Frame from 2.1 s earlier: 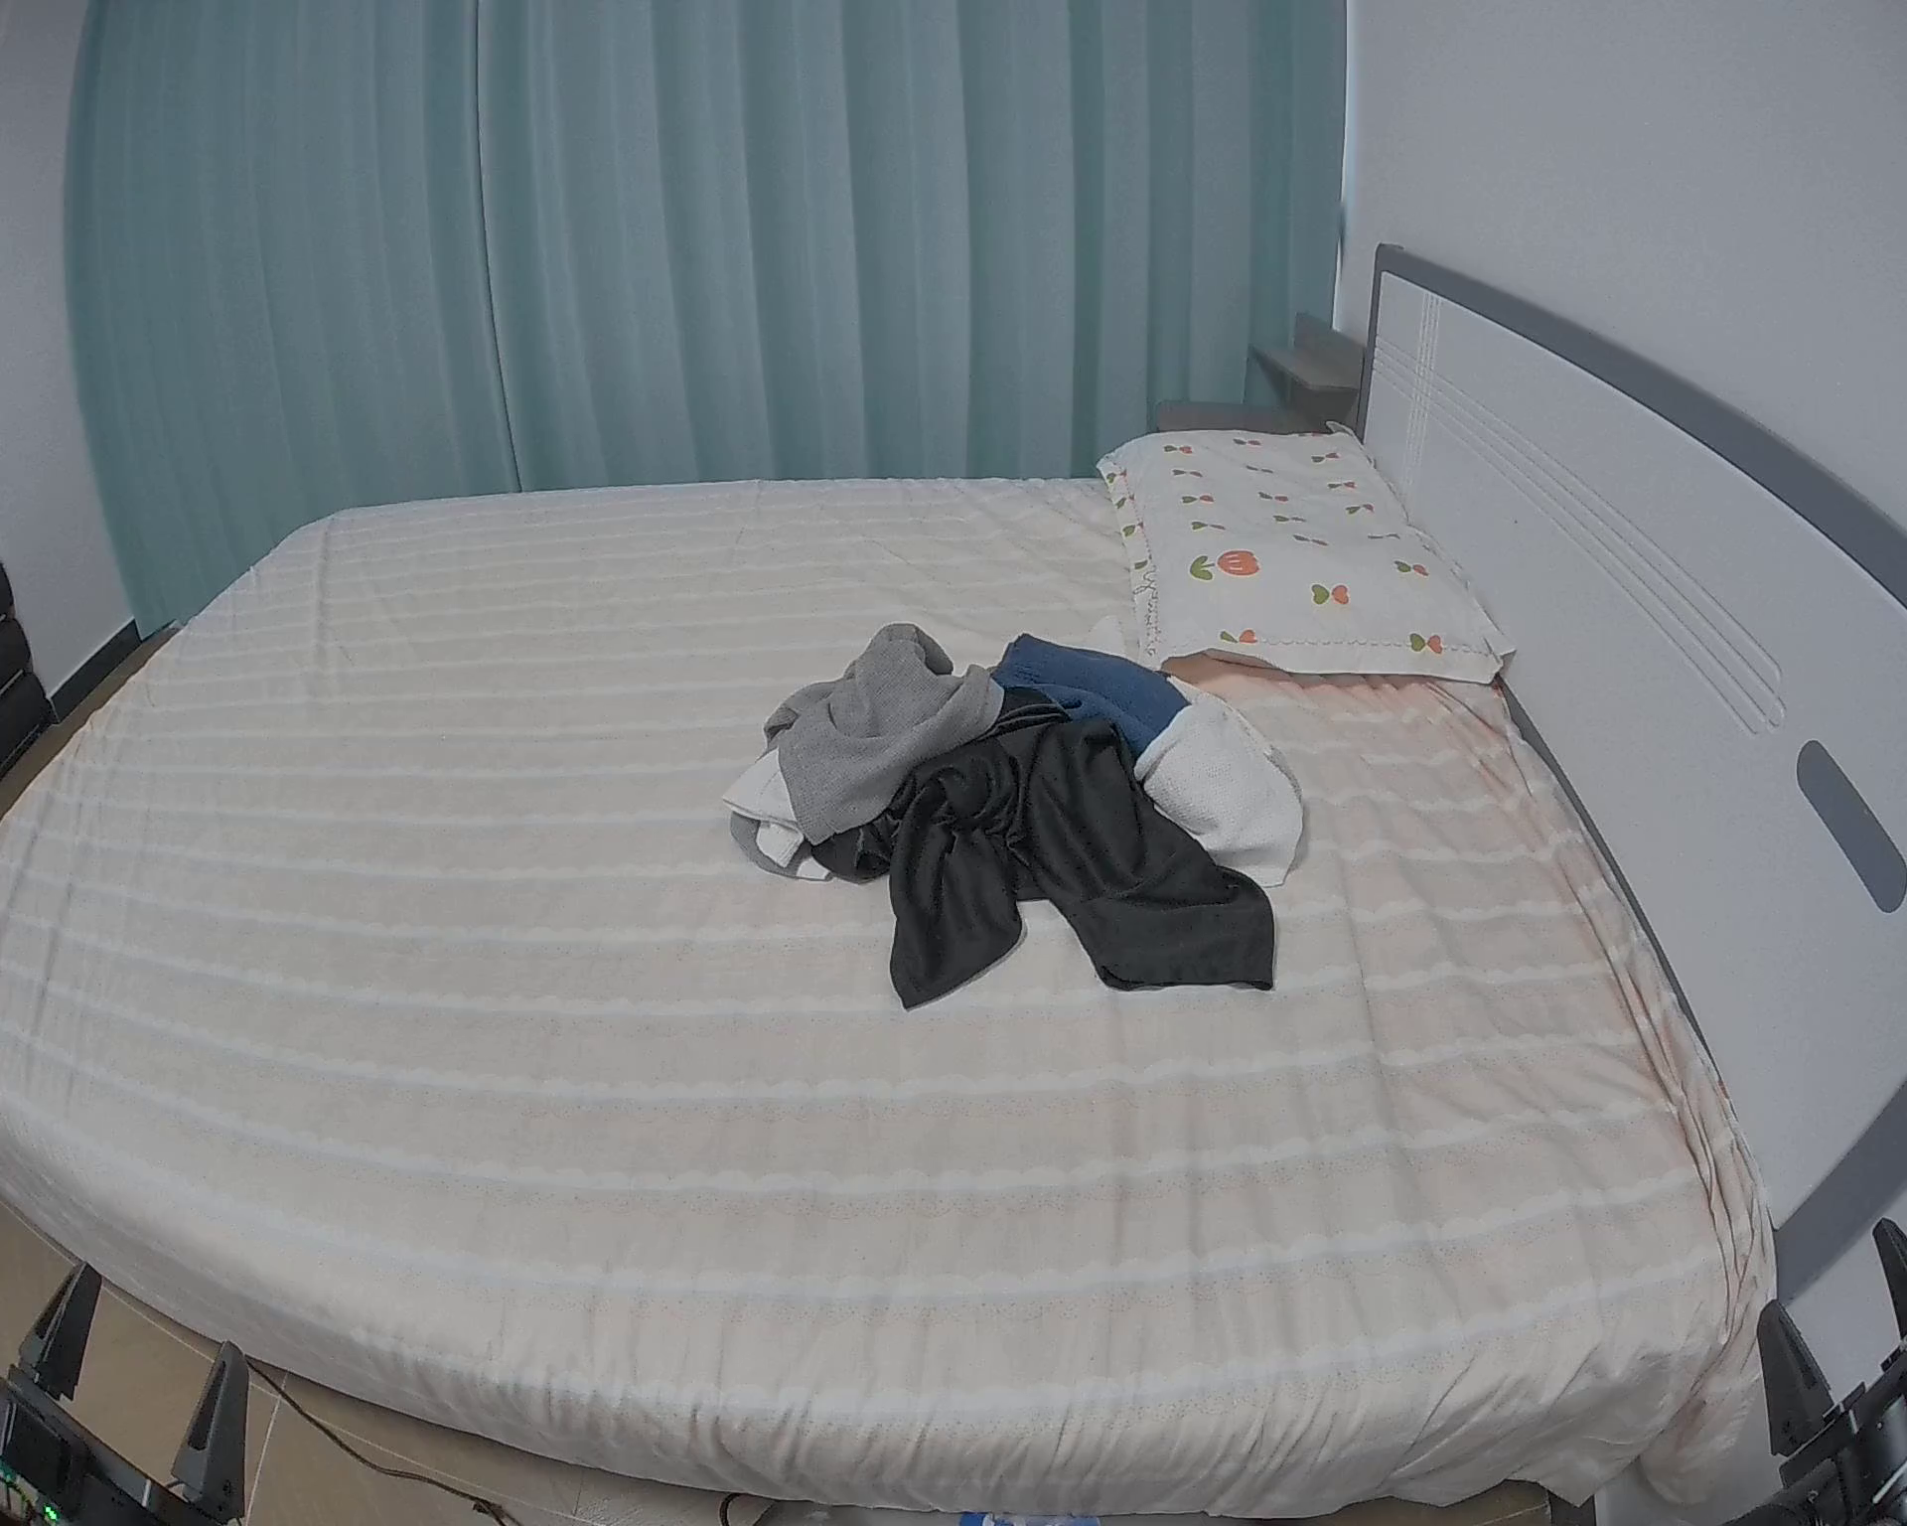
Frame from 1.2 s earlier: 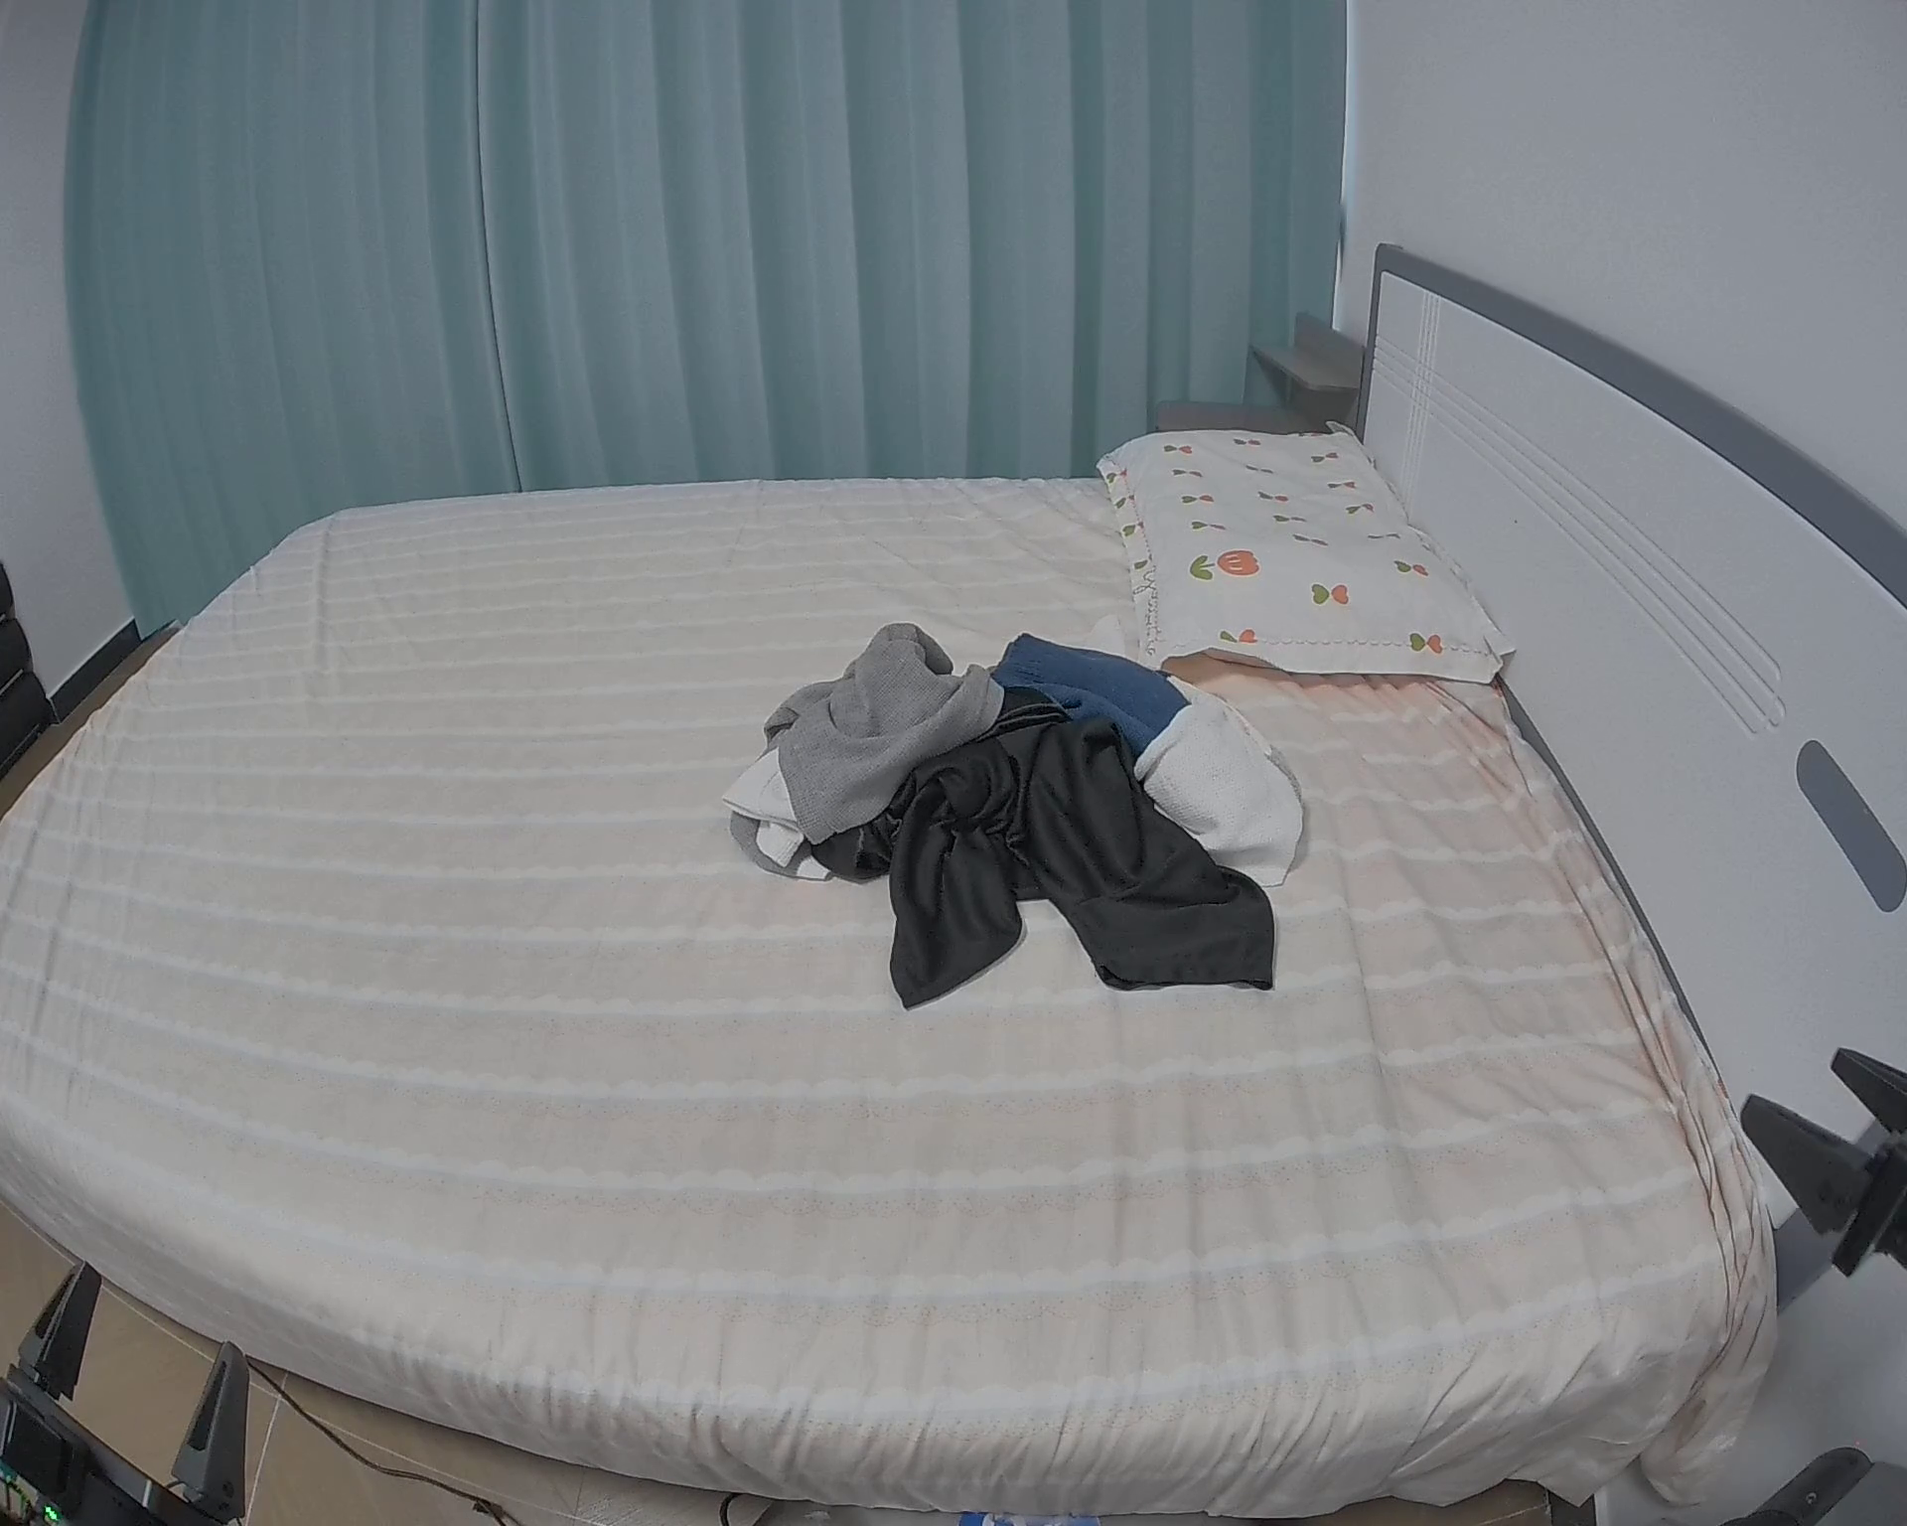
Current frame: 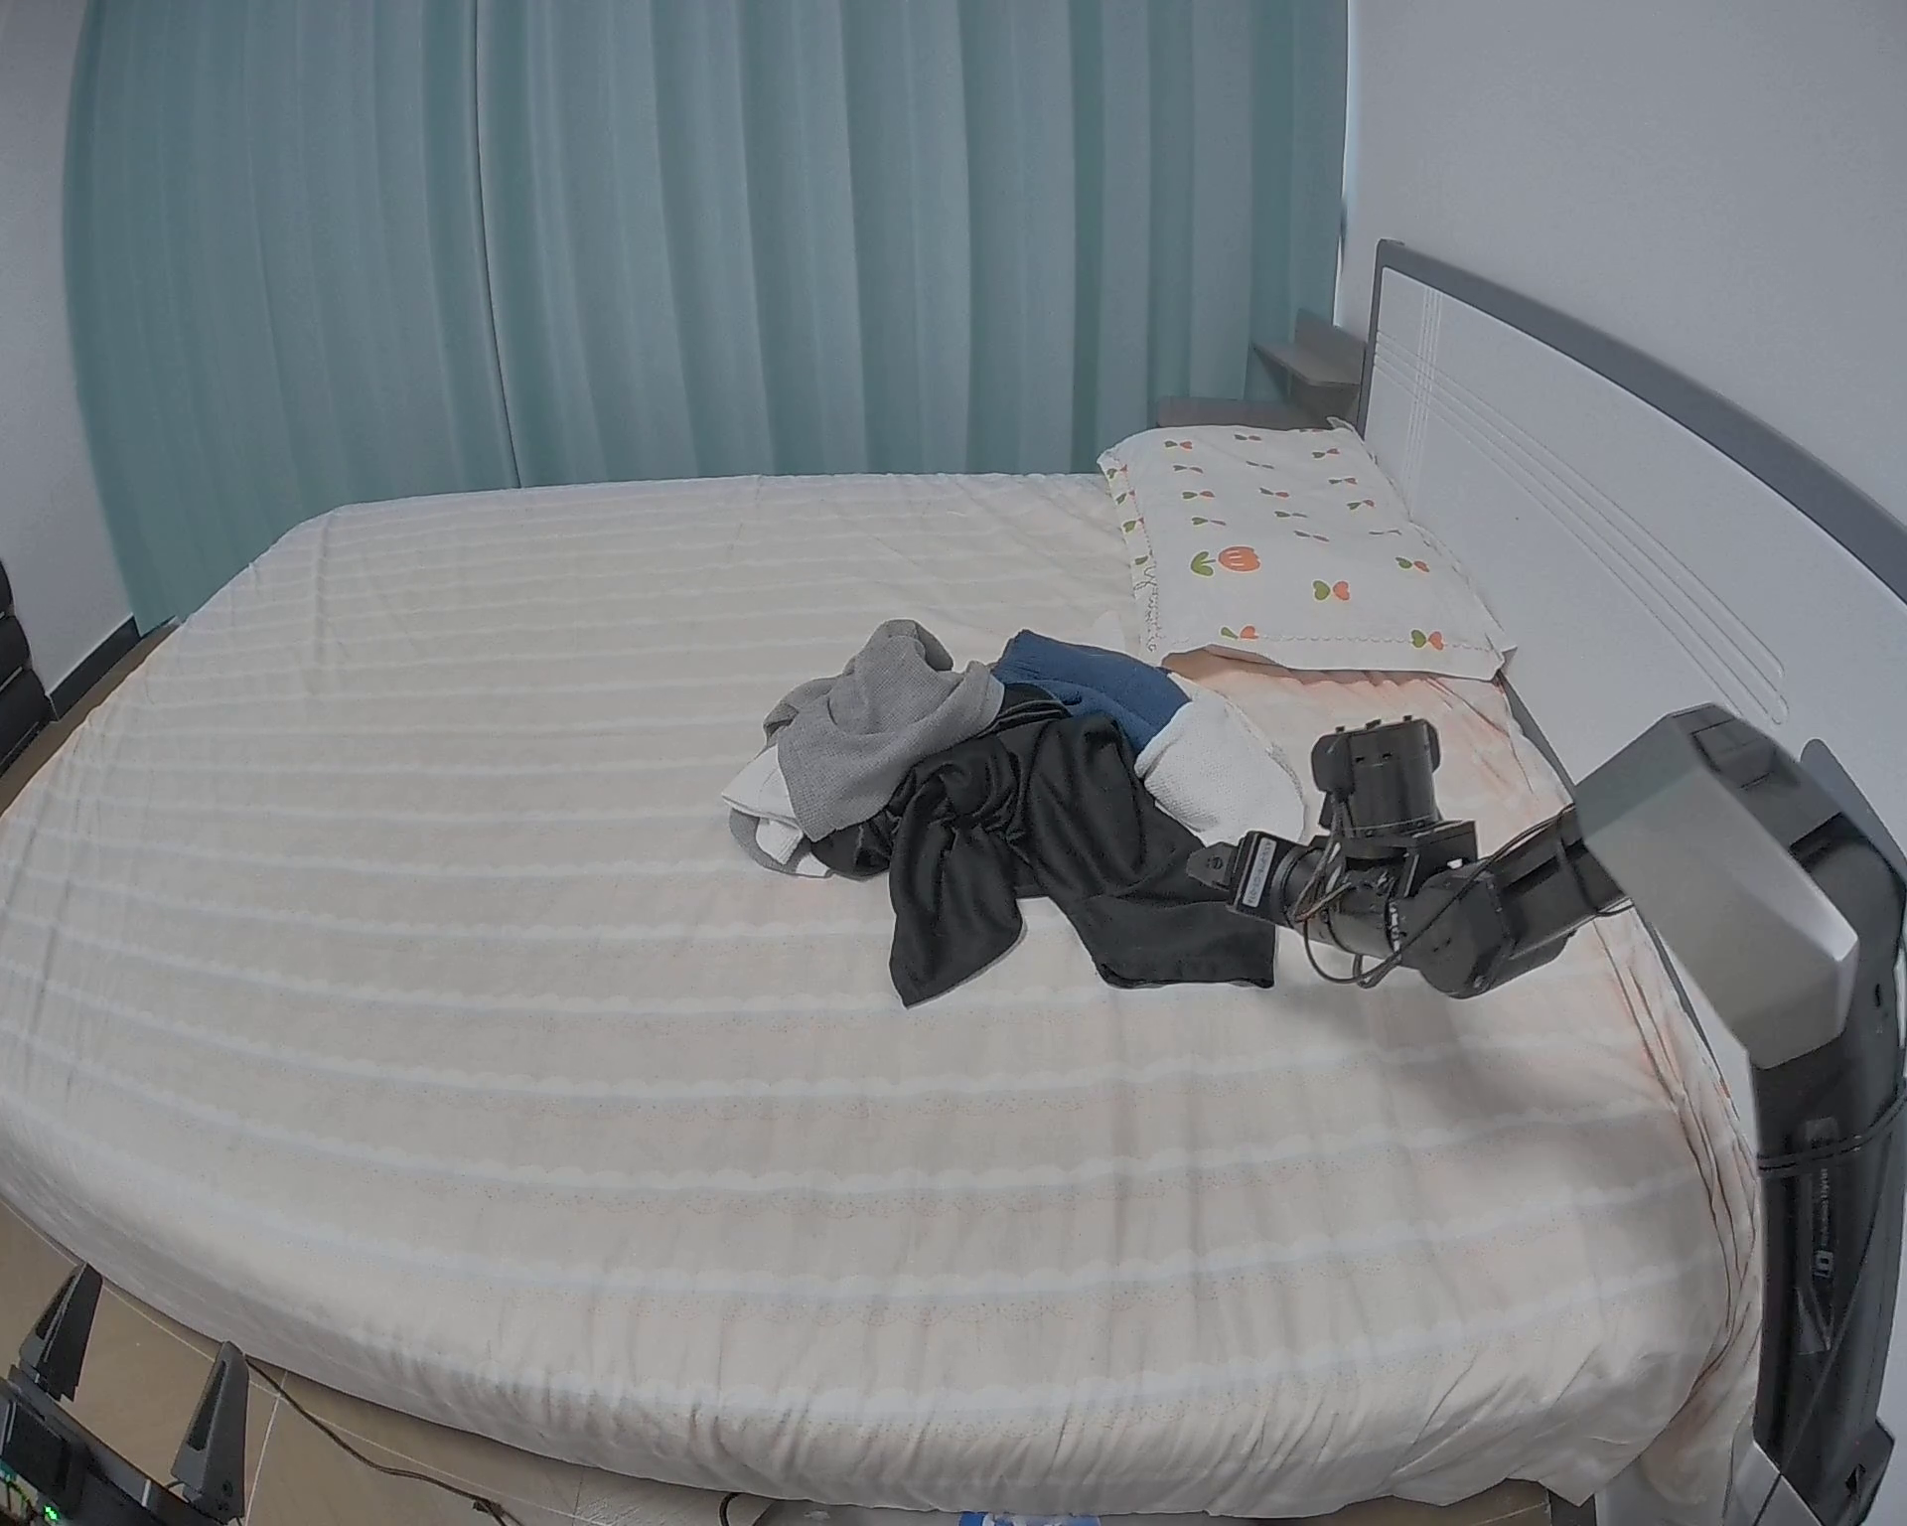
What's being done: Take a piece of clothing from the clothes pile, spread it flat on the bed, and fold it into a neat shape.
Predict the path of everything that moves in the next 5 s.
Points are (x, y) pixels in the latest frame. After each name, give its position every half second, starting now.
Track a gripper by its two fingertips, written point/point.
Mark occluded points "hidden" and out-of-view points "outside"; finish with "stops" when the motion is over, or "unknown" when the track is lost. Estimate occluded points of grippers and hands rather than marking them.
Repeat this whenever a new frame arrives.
black T-shirt: (1061, 849) (1061, 849) (1058, 848) (1056, 848) (1078, 866) (1136, 905) (1186, 934) (1197, 954) (1215, 958) (1244, 939) (1267, 936)
robot's left gripper: (94, 1269)/(229, 1346) (94, 1269)/(229, 1346) (94, 1269)/(229, 1346) (93, 1269)/(228, 1344) (39, 1211)/(156, 1287) (76, 1015)/(190, 1102) (440, 953)/(593, 1014) (810, 1013)/(968, 1052) (930, 996)/(1078, 1023) (929, 977)/(1063, 989) (924, 985)/(956, 983)
robot's right gripper: (1203, 850)/(1314, 888) (1185, 900)/(1287, 939) (1191, 915)/(1231, 930) (1207, 912)/(1213, 916) (1239, 895)/(1245, 901) (1328, 717)/(1333, 725) (1364, 708)/(1366, 717) (1360, 754)/(1363, 763) (1367, 758)/(1370, 766) (1422, 660)/(1422, 670) (1460, 650)/(1461, 660)

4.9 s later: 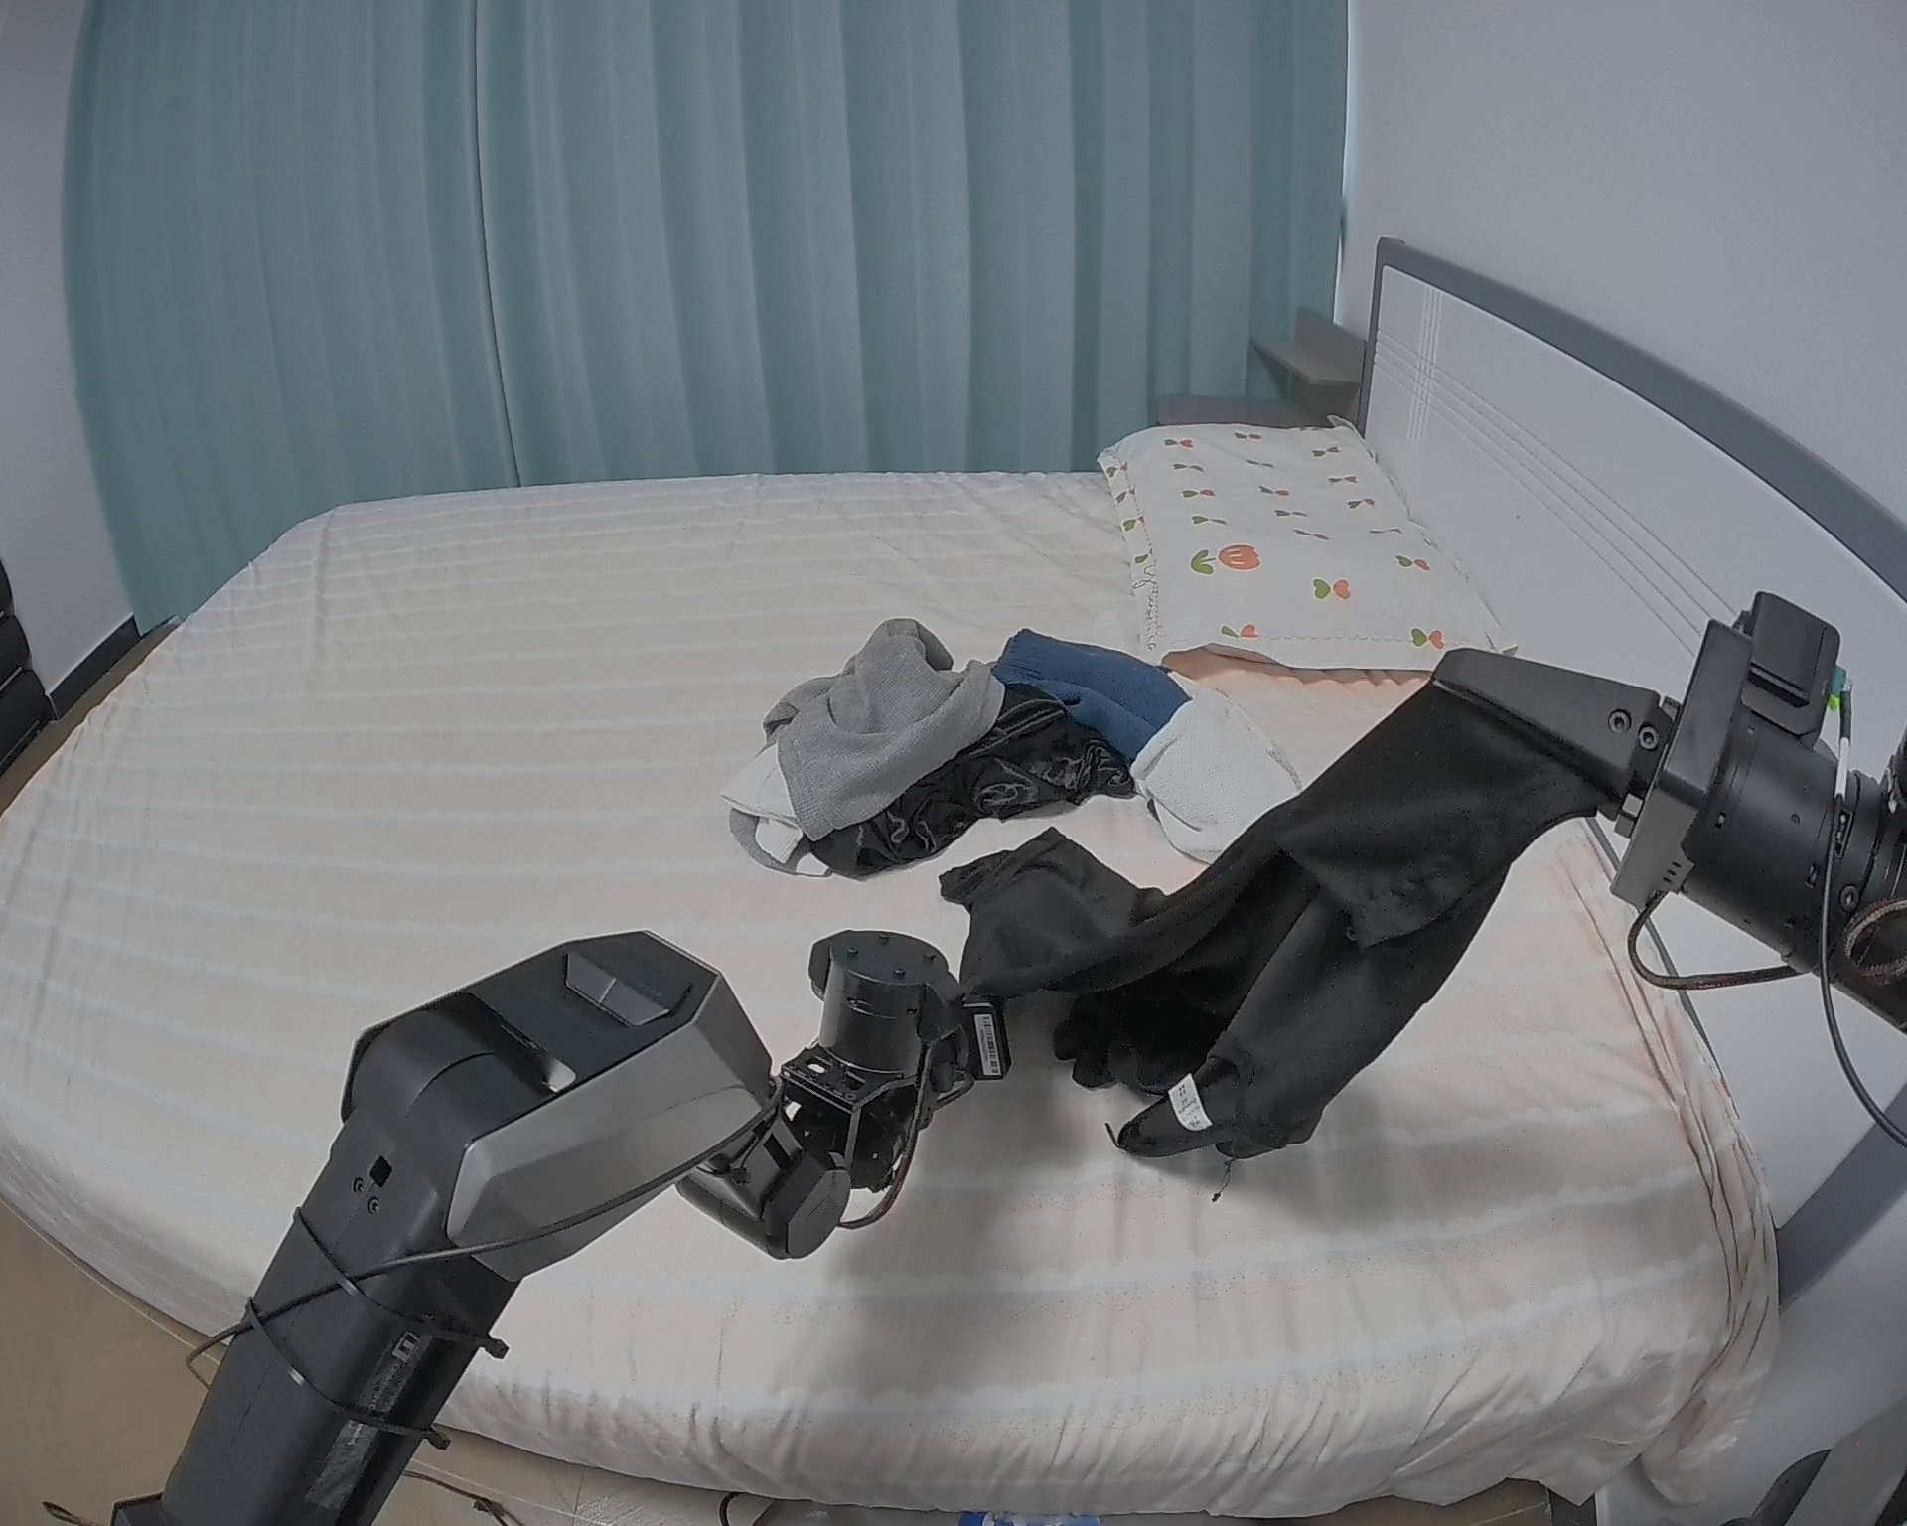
black T-shirt: (1275, 927) (1234, 972) (1149, 870) (1091, 979) (1063, 1045) (1061, 1044) (1073, 1036) (1081, 1025) (1093, 1024) (1106, 1022) (1110, 1027)
robot's left gripper: (911, 986)/(993, 981) (894, 941)/(903, 939) (767, 761)/(777, 754) (703, 908)/(711, 901) (697, 981)/(705, 974) (703, 980)/(710, 971) (694, 967)/(701, 958) (681, 947)/(687, 938) (672, 939)/(679, 931) (651, 919)/(658, 910) (645, 915)/(651, 906)
robot's right gripper: (1464, 639)/(1465, 649) (1412, 690)/(1415, 699) (1362, 459)/(1365, 469) (1316, 666)/(1320, 674) (1286, 778)/(1291, 785) (1278, 791)/(1283, 798) (1291, 775)/(1296, 781) (1320, 705)/(1325, 712) (1328, 673)/(1333, 681) stops

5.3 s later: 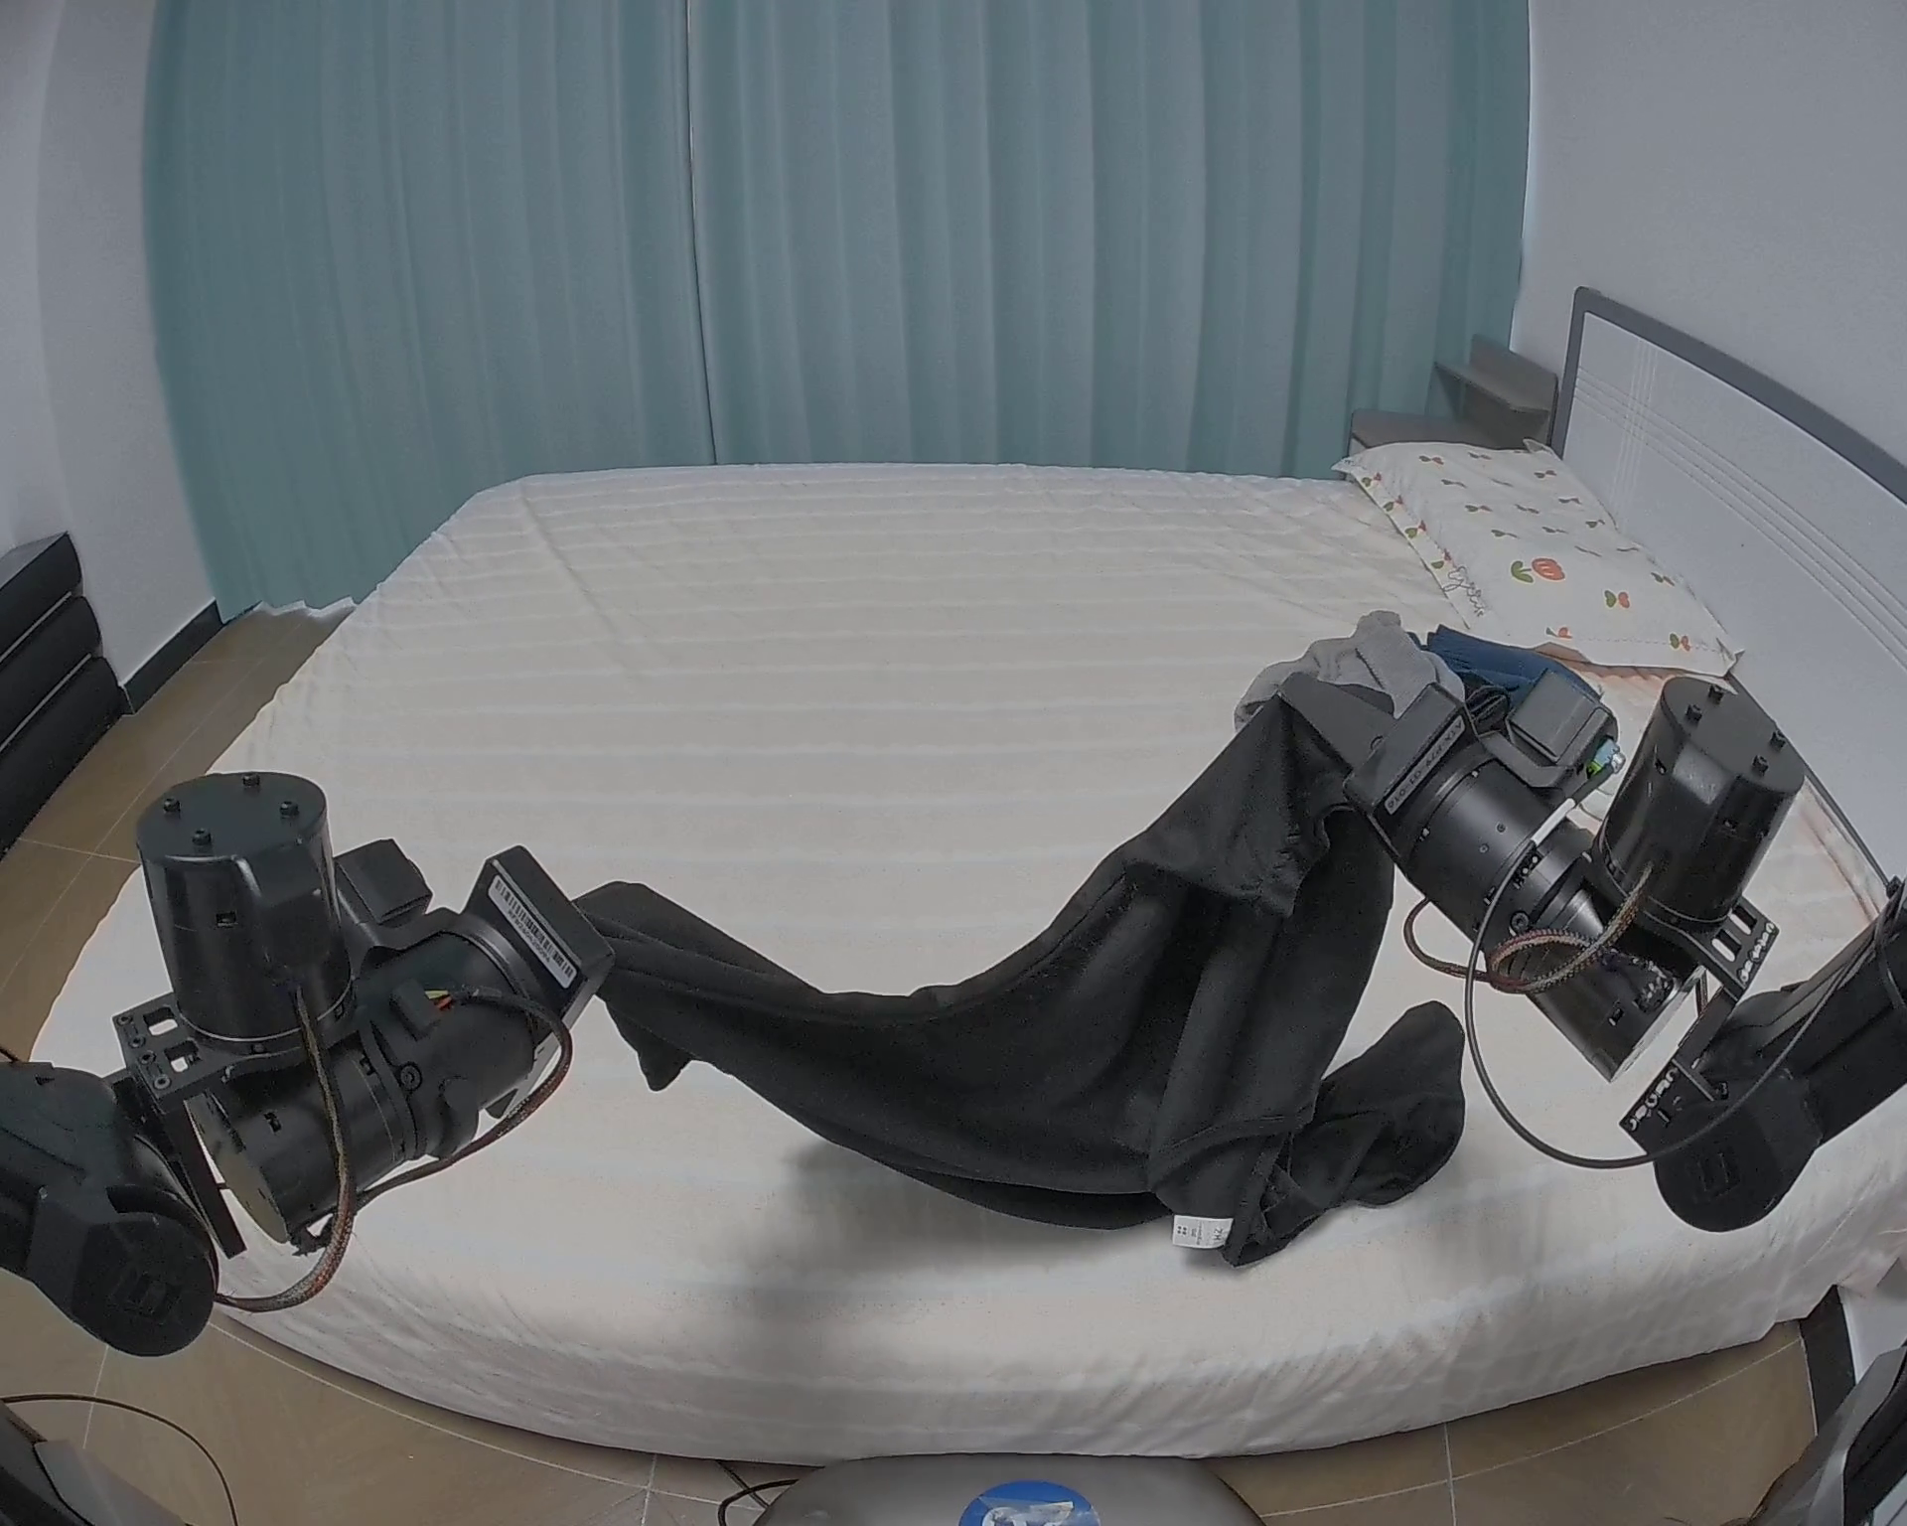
black T-shirt: (1111, 1031) (1133, 1021) (1164, 884) (1123, 794) (1058, 802) (1031, 960) (1022, 1073) (1001, 1156) stops
robot's left gripper: (647, 911)/(653, 902) (667, 947)/(674, 939) (610, 835)/(617, 824) (552, 597)/(558, 584) (628, 648)/(635, 638) (687, 731)/(693, 723) (743, 824)/(748, 817) (717, 962)/(791, 870) (660, 980)/(731, 884) (643, 946)/(701, 840) (623, 1016)/(701, 925)
robot's right gripper: (1313, 666)/(1318, 673) (1403, 719)/(1407, 727) (1673, 443)/(1672, 457) (1594, 126)/(1597, 139) (1383, 261)/(1388, 271) (1288, 415)/(1294, 422) (1235, 603)/(1241, 609) (1180, 764)/(1271, 822) (1237, 809)/(1323, 872) (1279, 719)/(1351, 798) (1278, 810)/(1354, 886)

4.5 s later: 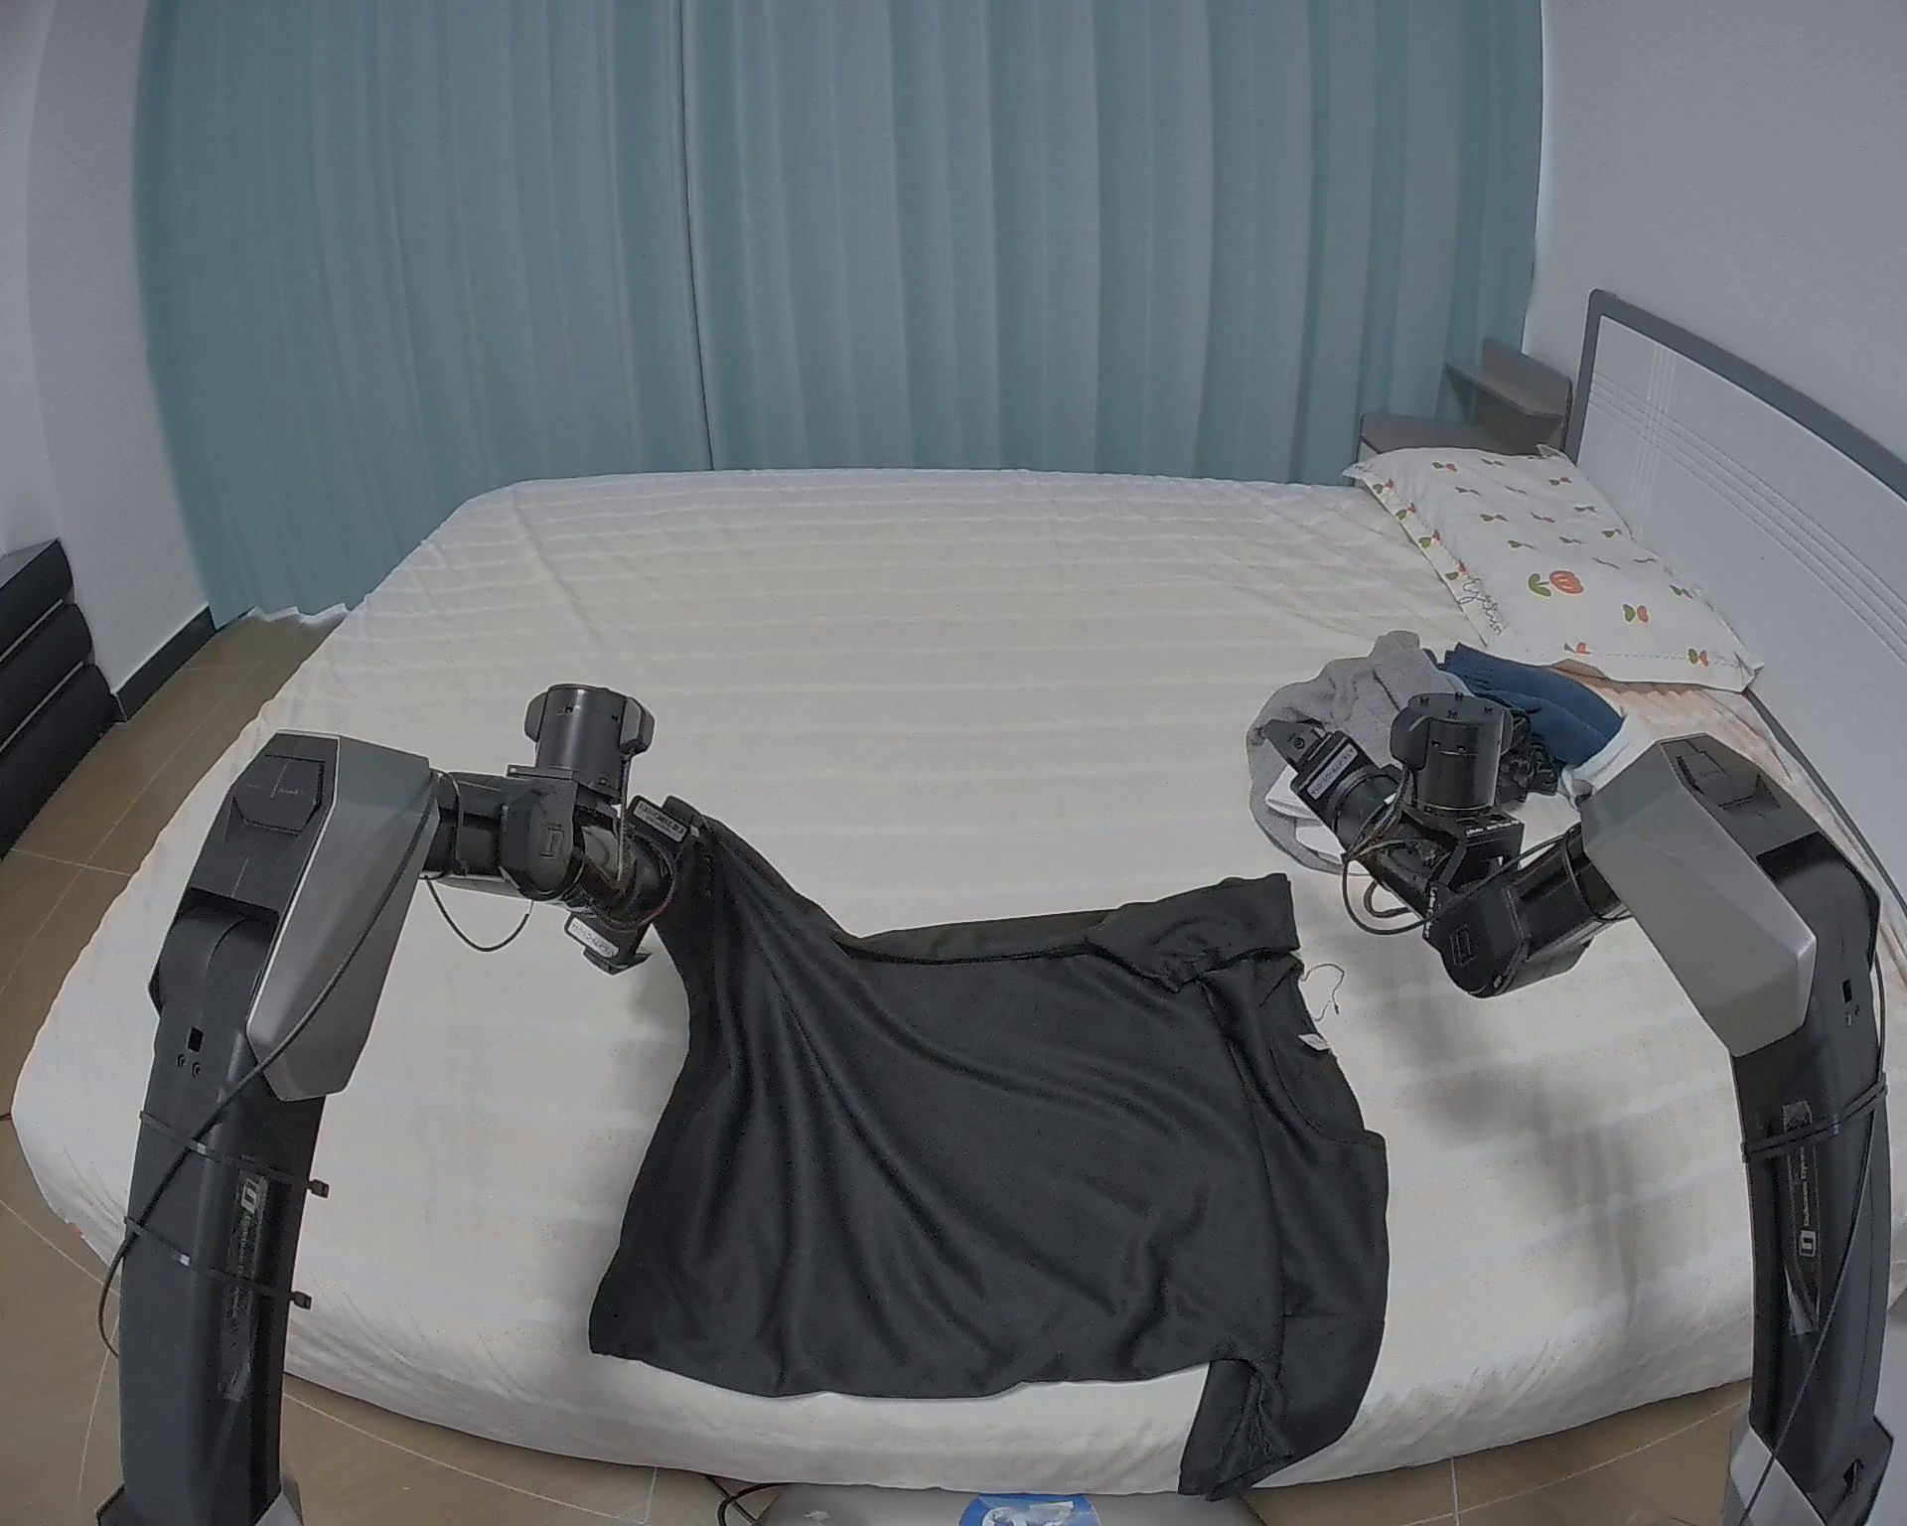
black T-shirt: (992, 1156) (992, 1159) (992, 1161) (992, 1160) (995, 1125) (998, 1075) stops
robot's left gripper: (643, 946)/(701, 840) (623, 1016)/(701, 925) (603, 1017)/(682, 914) (599, 1118)/(681, 1017) (600, 1207)/(692, 1118) (606, 1224)/(707, 1146) (613, 1206)/(711, 1144) (613, 1208)/(619, 1205) (498, 1195)/(504, 1193) (457, 1200)/(463, 1197) (481, 1248)/(487, 1246)
robot's right gripper: (1279, 719)/(1351, 798) (1278, 810)/(1354, 886) (1319, 900)/(1395, 979) (1345, 1006)/(1422, 1084) (1358, 1085)/(1434, 1161) (1348, 1108)/(1426, 1181) (1341, 1111)/(1420, 1184) (1322, 1134)/(1405, 1202) (1287, 1115)/(1370, 1179) (1285, 1117)/(1356, 1167) (1389, 1121)/(1394, 1125)

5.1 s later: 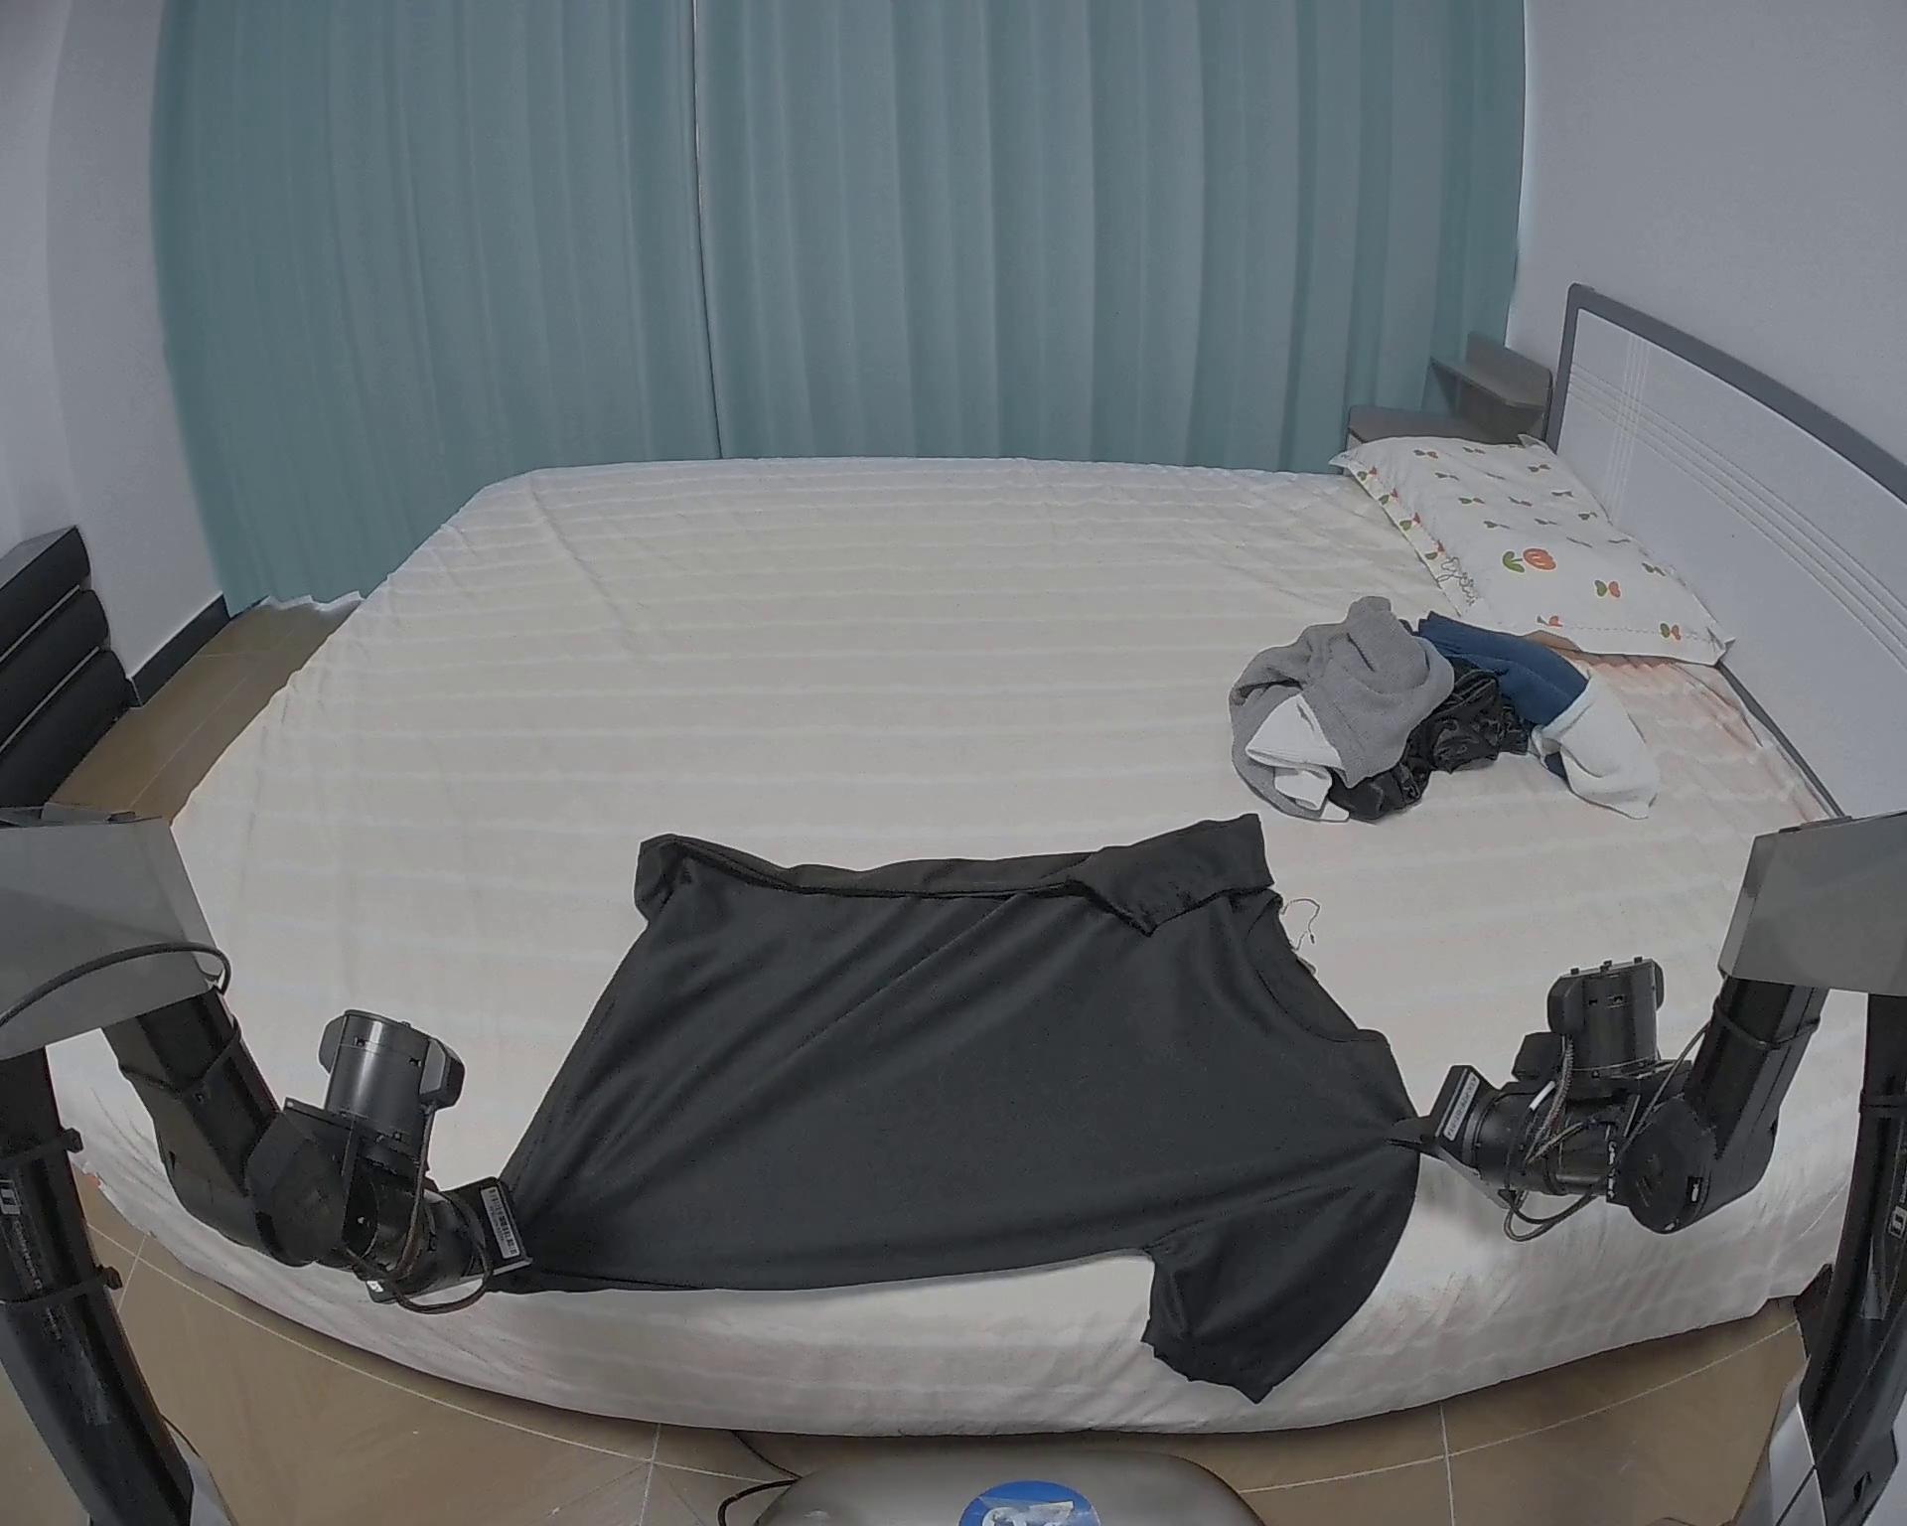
black T-shirt: (986, 1079) (986, 1085) (981, 1087) (986, 1088) (1024, 1103) (1031, 1159) (1028, 1202) (1028, 1210) (1028, 1208) (1030, 1199) (1031, 1192)
robot's left gripper: (485, 1253)/(492, 1251) (506, 1264)/(519, 1261) (493, 1235)/(599, 1171) (490, 1192)/(583, 1109) (510, 1188)/(595, 1094) (543, 1161)/(614, 1052) stops
robot's right gripper: (1403, 1119)/(1407, 1122) (1397, 1117)/(1413, 1129) (1368, 1037)/(1424, 1125) (1379, 1000)/(1426, 1095) (1376, 994)/(1423, 1090) (1368, 975)/(1415, 1073) (1268, 911)/(1331, 1006) (1177, 911)/(1255, 995) (1159, 898)/(1245, 973) (1146, 738)/(1224, 809) (1177, 769)/(1259, 830)

